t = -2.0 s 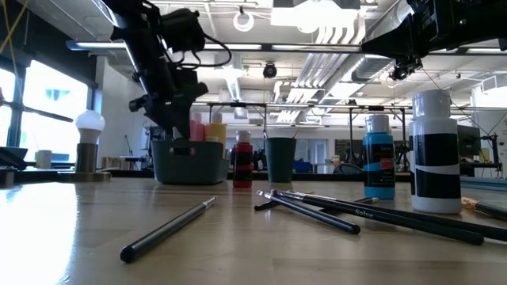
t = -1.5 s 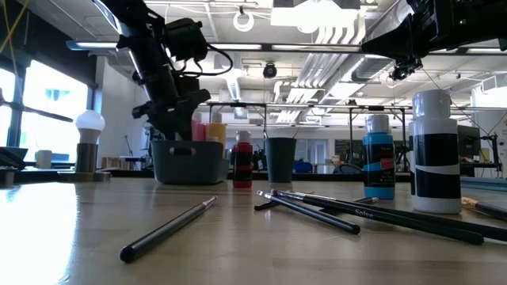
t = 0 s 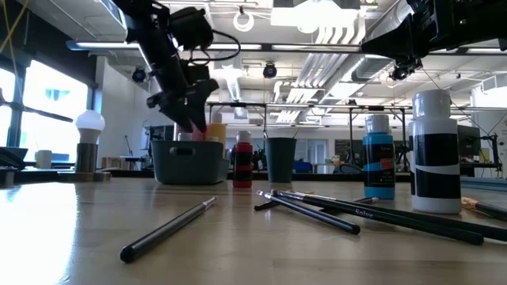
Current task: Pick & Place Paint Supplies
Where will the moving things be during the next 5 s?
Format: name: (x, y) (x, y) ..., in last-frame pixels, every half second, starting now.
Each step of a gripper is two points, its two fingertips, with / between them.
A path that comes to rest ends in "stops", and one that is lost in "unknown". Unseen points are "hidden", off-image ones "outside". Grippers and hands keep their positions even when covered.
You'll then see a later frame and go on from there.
robot's left gripper: (192, 131)/(205, 131) (199, 112)/(210, 109) (203, 108)/(206, 106) (215, 104)/(216, 102) (210, 105)/(210, 105) (191, 61)/(191, 61) (171, 89)/(171, 89) (178, 112)/(178, 112) (192, 128)/(192, 128) (196, 131)/(196, 131) (194, 142)/(194, 142)
robot's right gripper: (362, 48)/(362, 48) (362, 48)/(362, 48) (362, 48)/(362, 48) (361, 49)/(361, 49) (358, 60)/(358, 60) (357, 62)/(357, 62) stops

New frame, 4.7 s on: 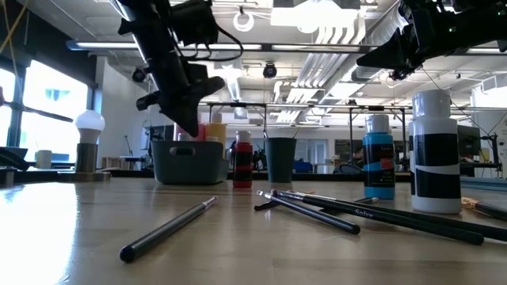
dark green paint bottle: (185, 158) (185, 158) (185, 158) (183, 157) (178, 157) stops
robot's left gripper: (196, 135)/(196, 135) (194, 142)/(194, 142) (193, 151)/(193, 151) (190, 150)/(190, 150) (181, 151)/(181, 151) (189, 151)/(189, 151) (187, 150)/(187, 150) (178, 150)/(178, 150) (177, 147)/(177, 147) (186, 151)/(186, 151) (192, 147)/(192, 147)

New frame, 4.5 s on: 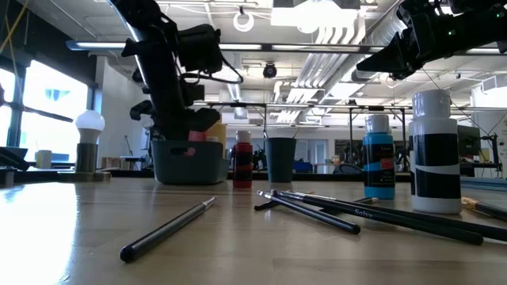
robot's left gripper: (186, 151)/(186, 151) (192, 147)/(192, 147) (209, 112)/(209, 112) (208, 123)/(208, 123) (207, 151)/(207, 151) (207, 160)/(207, 160) (213, 158)/(213, 158) (209, 161)/(209, 161) stops

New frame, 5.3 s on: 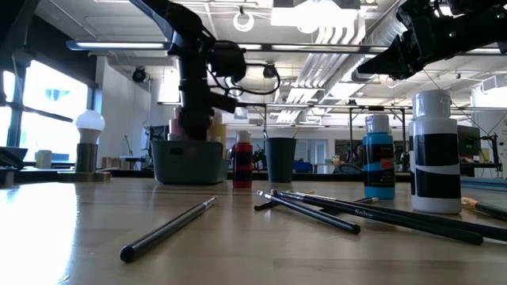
robot's left gripper: (201, 153)/(201, 153) (216, 111)/(216, 111) (207, 60)/(207, 60) (190, 62)/(190, 62) (207, 75)/(207, 75) (208, 76)/(208, 76) (213, 76)/(217, 75) (216, 74)/(220, 71) (220, 98)/(224, 95) (234, 118)/(236, 114) (243, 134)/(244, 131)

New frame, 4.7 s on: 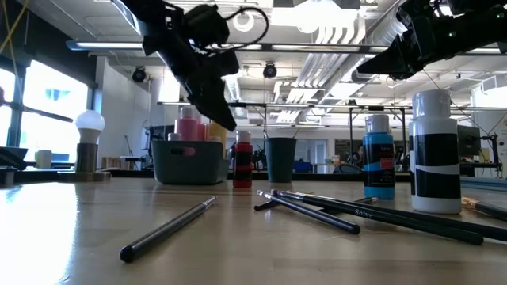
red paint bottle: (243, 160) (243, 160) (243, 160) (243, 160) (243, 160) (243, 160) (243, 160) (246, 147) (234, 124) (214, 110) (204, 138)
robot's left gripper: (234, 130)/(235, 128) (243, 134)/(244, 131) (247, 144)/(248, 142) (250, 142)/(251, 139) (250, 142)/(251, 139) (250, 142)/(251, 140) (250, 142)/(251, 140) (252, 135)/(253, 132) (249, 104)/(252, 102) (217, 89)/(221, 88) (209, 122)/(213, 122)

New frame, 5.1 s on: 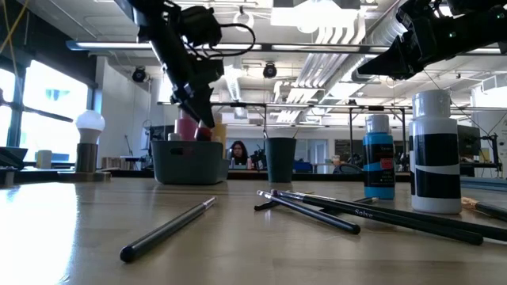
red paint bottle: (202, 144) (198, 157) stops
robot's left gripper: (209, 128)/(212, 127) (202, 142)/(206, 143) (197, 134)/(202, 135) (201, 134)/(206, 134) (203, 132)/(208, 132) (204, 144)/(209, 144) (203, 144)/(209, 145) (203, 145)/(209, 145) (206, 136)/(212, 136) (201, 138)/(206, 139) (197, 142)/(203, 143)

